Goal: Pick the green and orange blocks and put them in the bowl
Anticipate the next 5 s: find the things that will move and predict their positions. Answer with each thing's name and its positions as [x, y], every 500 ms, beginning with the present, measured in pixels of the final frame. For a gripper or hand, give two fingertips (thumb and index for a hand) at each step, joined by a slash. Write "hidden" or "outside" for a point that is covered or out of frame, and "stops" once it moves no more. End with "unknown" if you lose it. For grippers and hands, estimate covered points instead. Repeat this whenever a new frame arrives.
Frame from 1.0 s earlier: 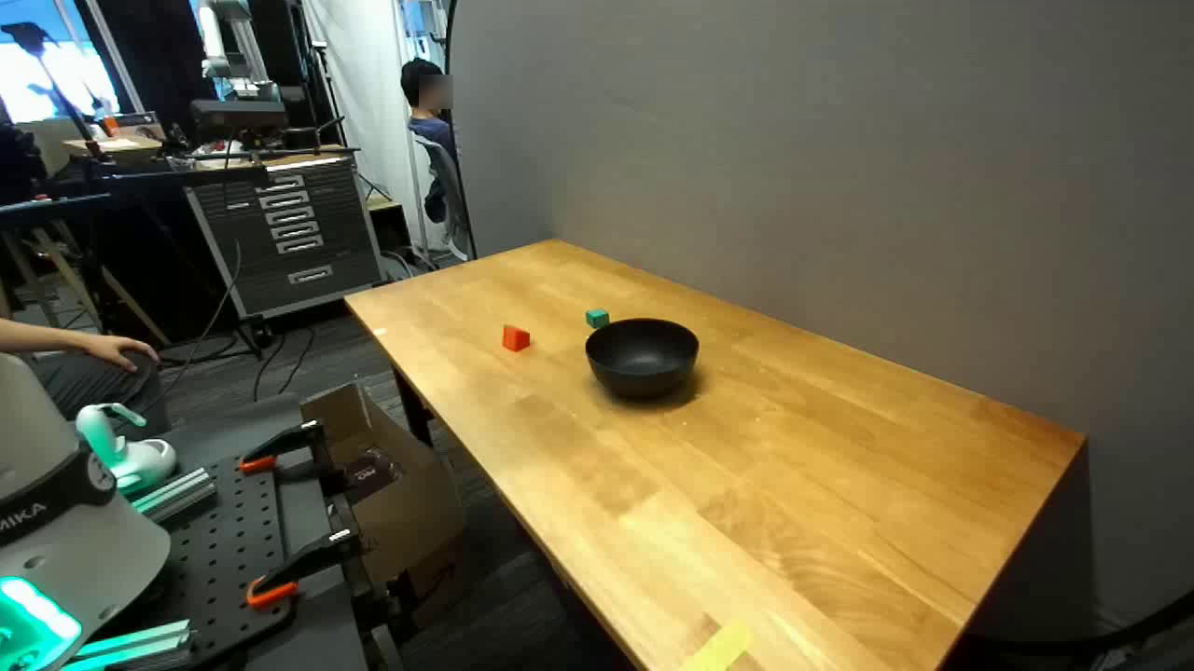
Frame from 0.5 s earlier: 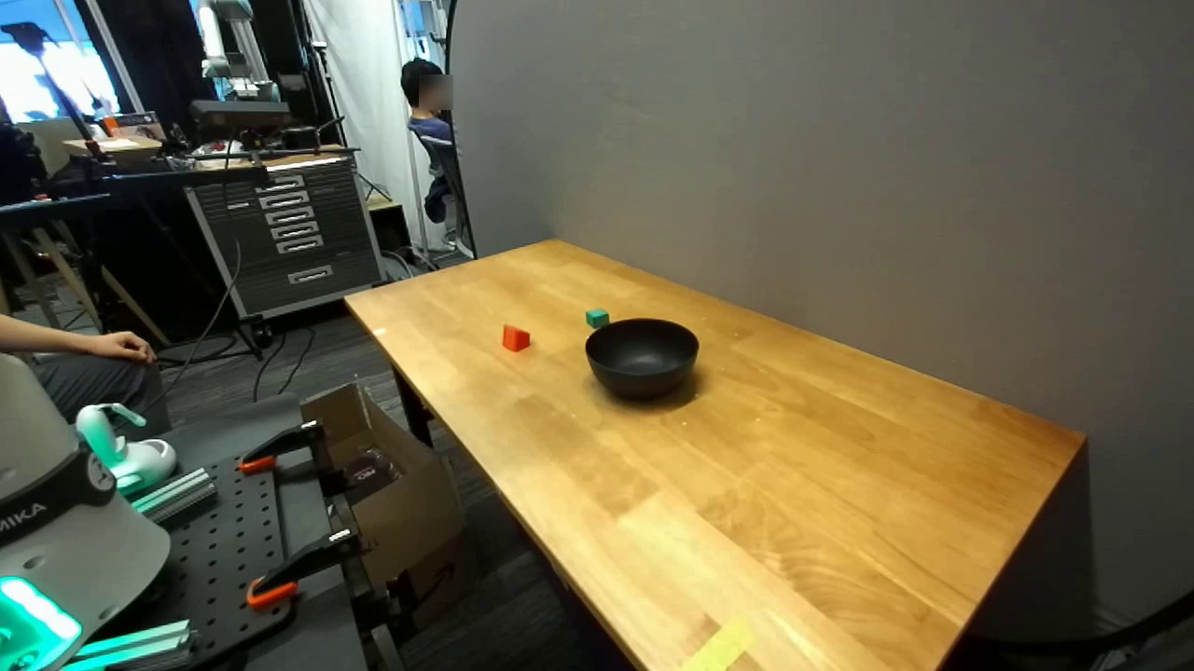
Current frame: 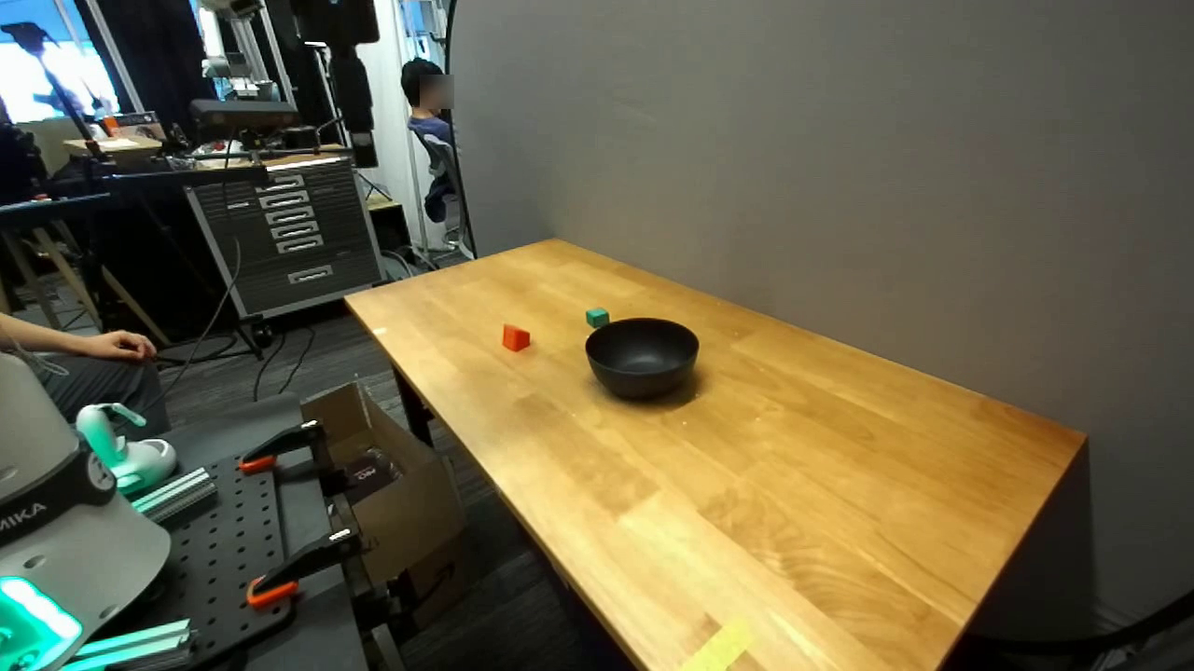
orange block: [515, 337] [515, 337] [515, 337] [515, 337] [515, 337] [515, 337] [518, 341] [526, 340] [580, 314] [631, 331] [655, 369]
hand on the left: outside outside [62, 302]/[97, 281] [86, 303]/[120, 285] [103, 302]/[133, 288] [115, 300]/[139, 289] [98, 308]/[127, 294] [56, 312]/[83, 299] [96, 312]/[122, 296] [140, 302]/[171, 286] [156, 277]/[194, 262]
gripper: [369, 166]/[364, 148] [442, 232]/[422, 214] [482, 289]/[455, 272] [501, 316]/[474, 298] [512, 330]/[485, 311] [521, 339]/[494, 321] [539, 343]/[516, 333] [533, 349]/[522, 342] [597, 314]/[588, 310] [642, 313]/[628, 309] [599, 318]/[579, 304]

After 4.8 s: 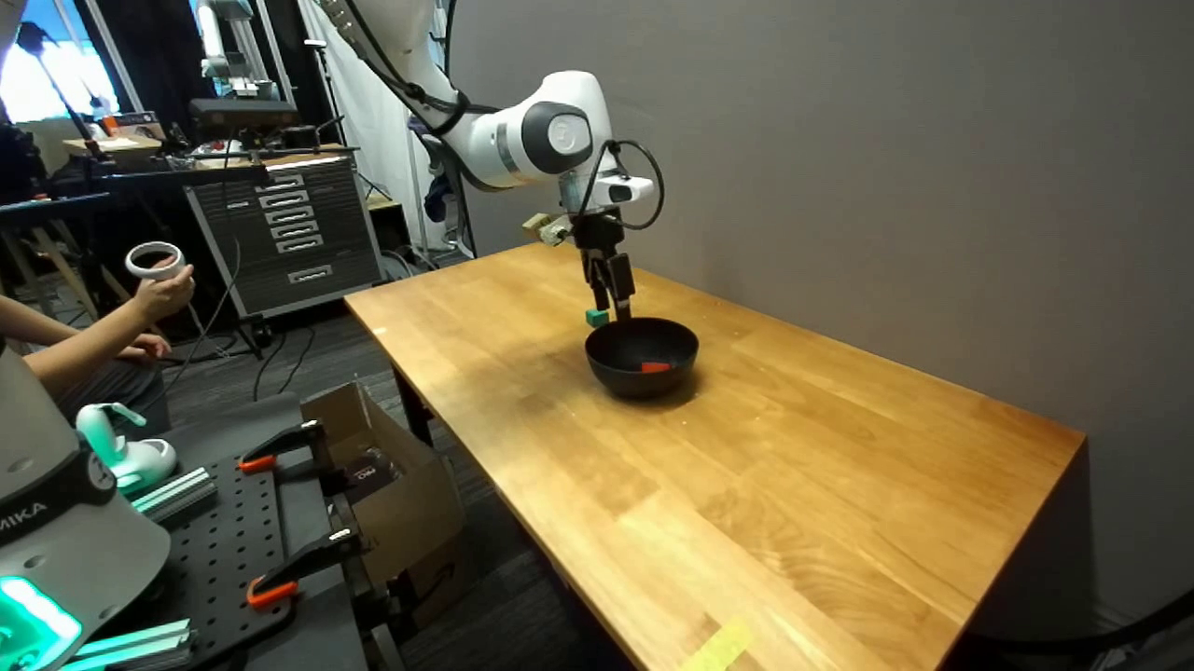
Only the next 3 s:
green block: [597, 319] [597, 319] [597, 319] [597, 319] [601, 319] [618, 301] [629, 291]
hand on the left: [149, 281]/[188, 267] [167, 271]/[202, 255] [185, 263]/[216, 242] [193, 275]/[222, 256] [142, 263]/[170, 244] [107, 312]/[139, 298] [86, 341]/[121, 330]
gripper: [625, 322]/[605, 311] [579, 308]/[557, 292] [587, 307]/[561, 292] [605, 314]/[581, 303] [610, 325]/[598, 319] [630, 287]/[618, 285] [641, 313]/[629, 310]

